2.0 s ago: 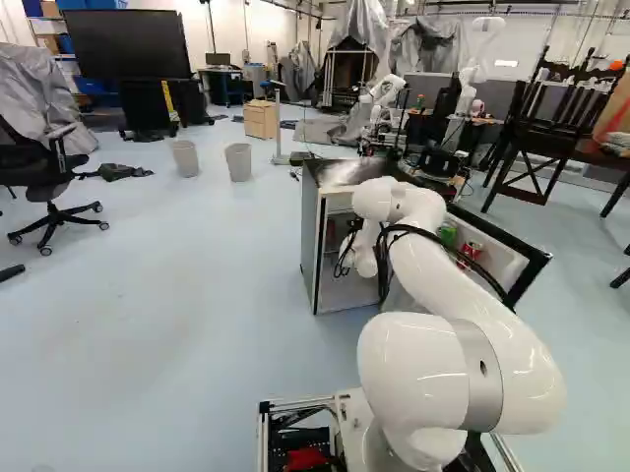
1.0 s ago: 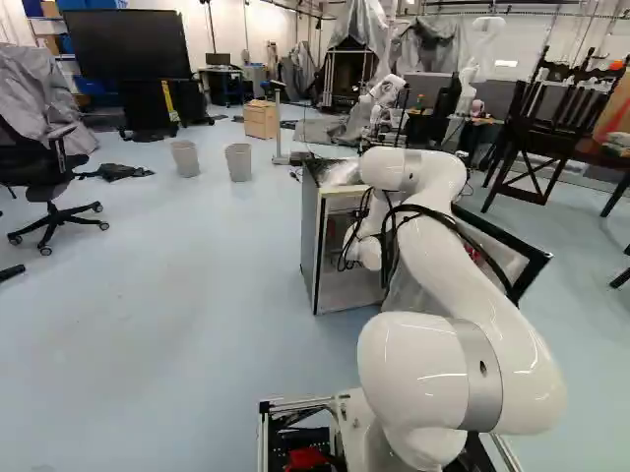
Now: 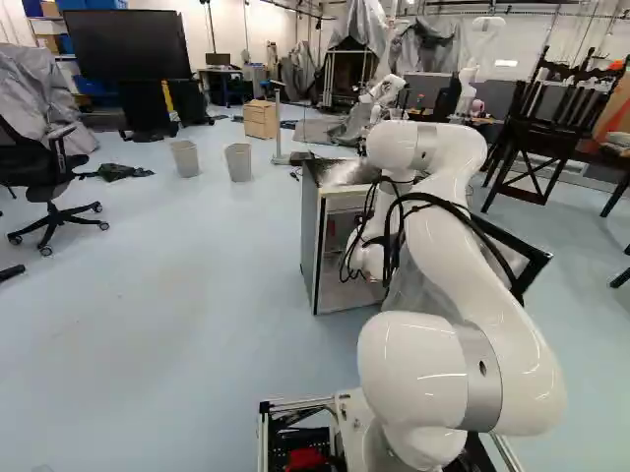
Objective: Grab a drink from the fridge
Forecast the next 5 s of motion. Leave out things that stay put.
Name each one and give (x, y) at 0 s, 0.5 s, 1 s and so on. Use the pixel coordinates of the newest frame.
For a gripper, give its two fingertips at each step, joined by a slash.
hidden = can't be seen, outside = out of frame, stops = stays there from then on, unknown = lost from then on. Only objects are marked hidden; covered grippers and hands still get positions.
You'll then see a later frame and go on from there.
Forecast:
robot's right gripper: (360, 235)/(370, 236) (359, 243)/(370, 244) (359, 247)/(370, 248) (359, 245)/(371, 246) (360, 238)/(372, 239) (362, 230)/(374, 231) (363, 222)/(376, 223) (365, 213)/(377, 214) (367, 204)/(379, 205) (368, 196)/(381, 197) (369, 189)/(383, 190)

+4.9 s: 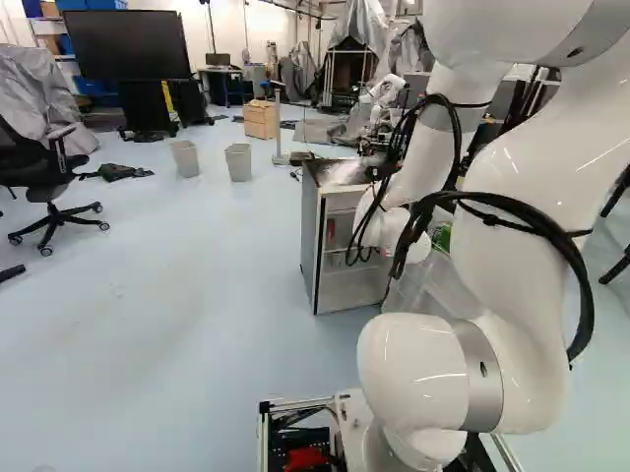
robot's right gripper: (369, 190)/(382, 191) (370, 184)/(383, 185) (369, 177)/(383, 178) (368, 171)/(381, 172) (365, 167)/(378, 168) (362, 164)/(374, 164) (359, 160)/(371, 161) (357, 159)/(369, 159) (356, 164)/(368, 165) stops

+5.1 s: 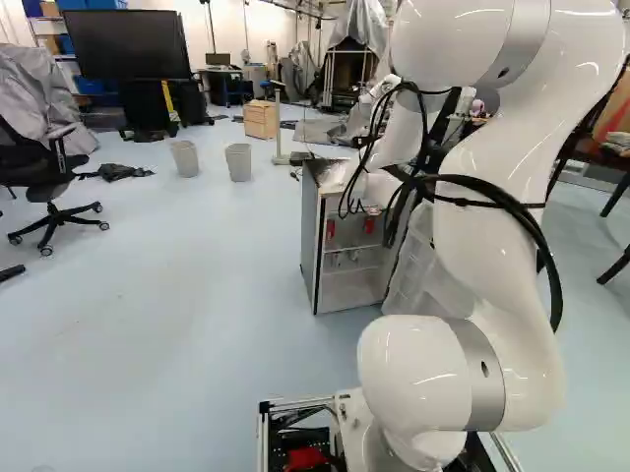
robot's right gripper: (356, 166)/(367, 167) (350, 166)/(374, 168) (347, 169)/(382, 171) (357, 174)/(393, 176) (373, 169)/(411, 173) (390, 168)/(429, 174) (406, 176)/(446, 184) (423, 180)/(465, 191) (439, 182)/(482, 196) (453, 184)/(497, 201) (463, 192)/(507, 211)

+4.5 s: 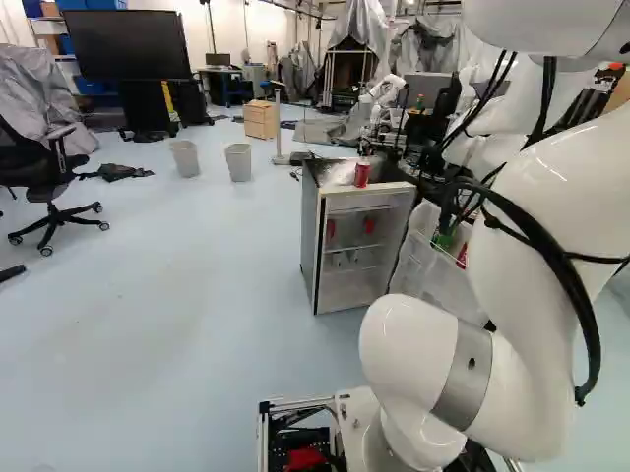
robot's right gripper: (453, 184)/(497, 201) (463, 192)/(507, 211) (475, 194)/(519, 213) (485, 196)/(529, 217) (488, 200)/(531, 221) (487, 206)/(529, 227) (481, 213)/(523, 235) (478, 214)/(519, 236) (477, 218)/(517, 239) stops

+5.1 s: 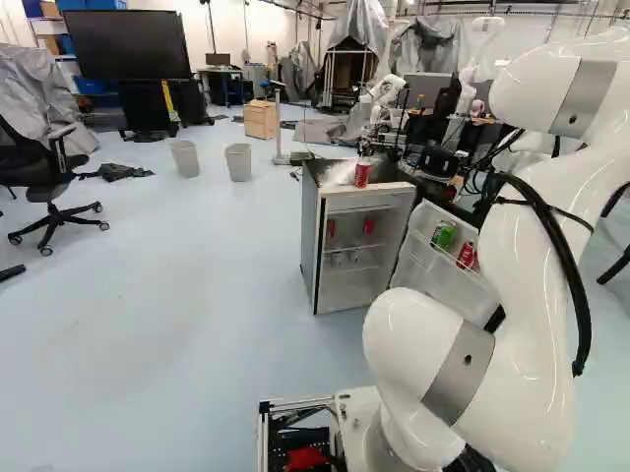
black mini fridge door: (453, 277) (453, 277) (453, 277) (449, 279) (445, 280) (438, 282) (429, 283) (419, 284) (408, 284) (398, 283) (389, 282)
robot's right gripper: (475, 222)/(514, 243) (475, 224)/(514, 246) (474, 226)/(514, 249) (473, 229)/(513, 253) (471, 233)/(511, 257) (467, 237)/(508, 262) (459, 241)/(501, 267) (449, 244)/(492, 270) (437, 247)/(480, 272) (424, 249)/(468, 274) (410, 252)/(454, 275)

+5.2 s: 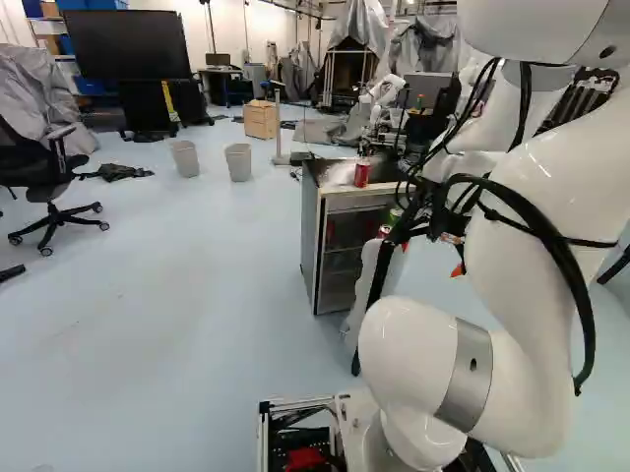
black mini fridge door: (385, 281) (380, 279) (374, 276) (370, 273) (367, 270) (366, 266) (365, 264) (364, 261) (363, 258) stops
robot's right gripper: (405, 252)/(449, 275) (391, 252)/(435, 273) (379, 249)/(423, 266) (369, 244)/(411, 258) (361, 235)/(402, 247) (355, 228)/(394, 238) (349, 224)/(387, 233) (344, 220)/(382, 228) (341, 216)/(377, 224) (338, 212)/(373, 219) (335, 209)/(370, 215)

